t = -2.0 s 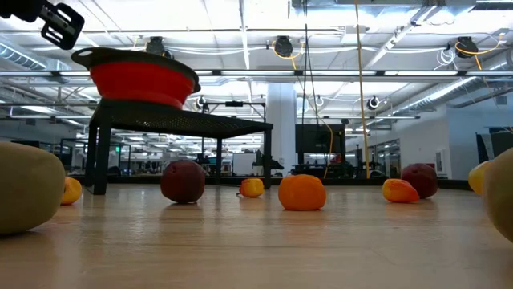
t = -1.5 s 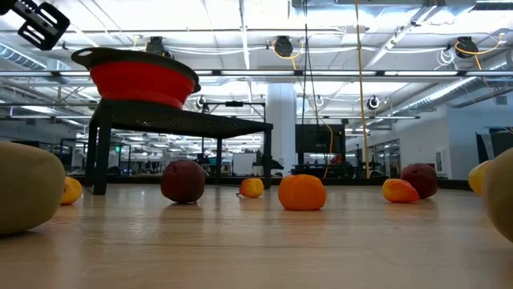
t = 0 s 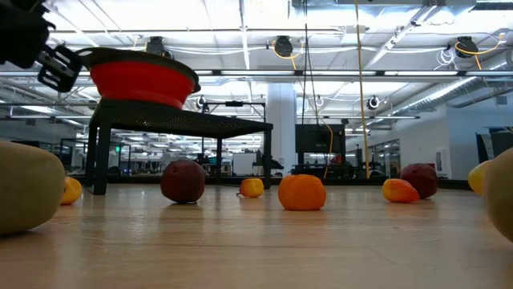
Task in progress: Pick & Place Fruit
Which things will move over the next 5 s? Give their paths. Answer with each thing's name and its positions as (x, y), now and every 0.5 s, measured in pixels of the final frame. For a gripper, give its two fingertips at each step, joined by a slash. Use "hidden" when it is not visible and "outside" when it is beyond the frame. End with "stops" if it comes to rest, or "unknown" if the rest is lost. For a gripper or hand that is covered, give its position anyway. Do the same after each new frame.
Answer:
robot's left gripper: (40, 25)/(40, 25) (71, 38)/(71, 38) (81, 46)/(81, 46) (76, 48)/(75, 47) (72, 45)/(71, 45) (28, 21)/(23, 17) (48, 48)/(43, 45) (44, 47)/(40, 45) (19, 38)/(17, 37) (11, 34)/(10, 34) (13, 32)/(9, 30)
robot's right gripper: outside outside outside (351, 41)/(351, 41) (366, 61)/(365, 61) (378, 78)/(370, 82) (375, 78)/(366, 82) (373, 77)/(364, 81) (398, 107)/(381, 110) (421, 121)/(388, 124) (441, 154)/(401, 154)

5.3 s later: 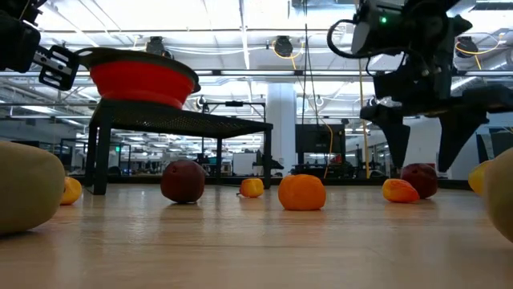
dark red plum: (418, 181) (418, 181) (418, 181) (395, 165) hidden hidden hidden hidden hidden hidden hidden
robot's left gripper: (14, 27)/(9, 25) (10, 26)/(9, 26) (10, 26)/(9, 25) (12, 26)/(7, 24) (13, 28)/(6, 24) outside outside outside outside outside outside
robot's right gripper: (441, 171)/(401, 169) (445, 188)/(404, 183) (436, 189)/(403, 184) (417, 179)/(394, 176) (321, 86)/(311, 93) (270, 2)/(270, 30) outside outside outside outside outside

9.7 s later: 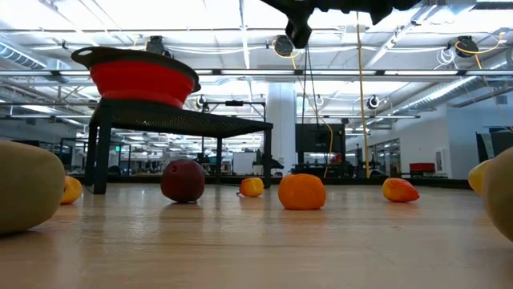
robot's right gripper: outside outside outside outside outside outside outside/(258, 15) outside/(267, 22) (298, 15)/(296, 27) (339, 31)/(338, 31) (367, 42)/(367, 42)

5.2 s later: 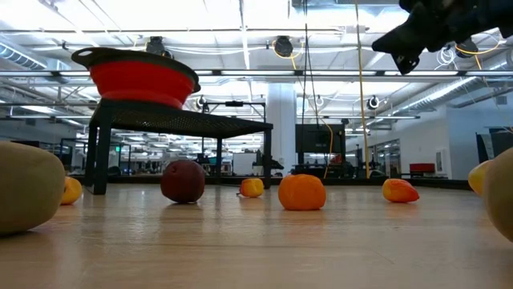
dark red plum: hidden hidden hidden hidden (205, 34) (182, 59) hidden hidden hidden hidden hidden
robot's left gripper: outside outside outside outside (203, 42)/(216, 30) (174, 67)/(187, 59) (162, 66)/(175, 62) (150, 87)/(164, 84) (148, 97)/(160, 95) (148, 99)/(162, 98) (139, 90)/(155, 88)

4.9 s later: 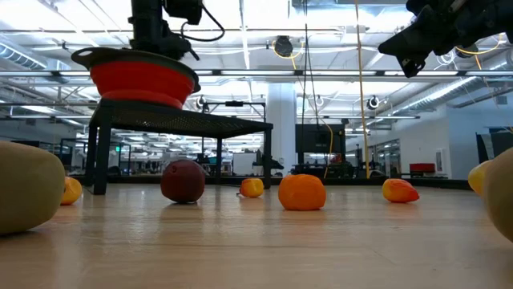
robot's left gripper: (142, 95)/(158, 94) (140, 60)/(152, 53) (166, 3)/outside outside outside outside outside outside outside/(28, 5) outside/(14, 79) outside

